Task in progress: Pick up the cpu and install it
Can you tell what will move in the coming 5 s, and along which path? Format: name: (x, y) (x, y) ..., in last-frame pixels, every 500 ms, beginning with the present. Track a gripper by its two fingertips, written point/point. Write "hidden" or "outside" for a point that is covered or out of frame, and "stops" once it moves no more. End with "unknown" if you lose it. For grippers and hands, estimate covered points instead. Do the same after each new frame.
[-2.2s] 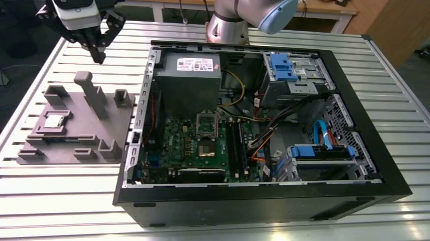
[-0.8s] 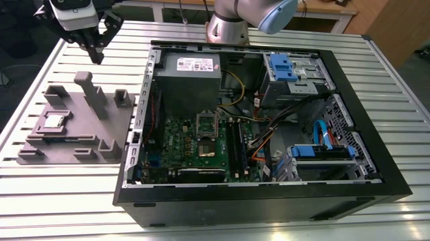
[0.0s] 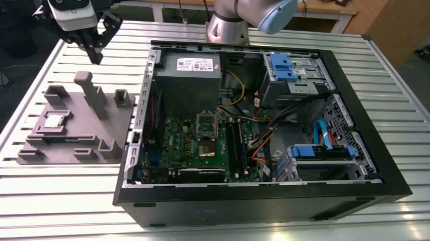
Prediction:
gripper: (101, 66)/(100, 66) (100, 66)/(100, 66) (99, 66)/(99, 66) (99, 66)/(98, 66) (98, 66)/(97, 66) (97, 66)/(96, 66) (96, 67)/(96, 66) (94, 67)/(94, 67) stops

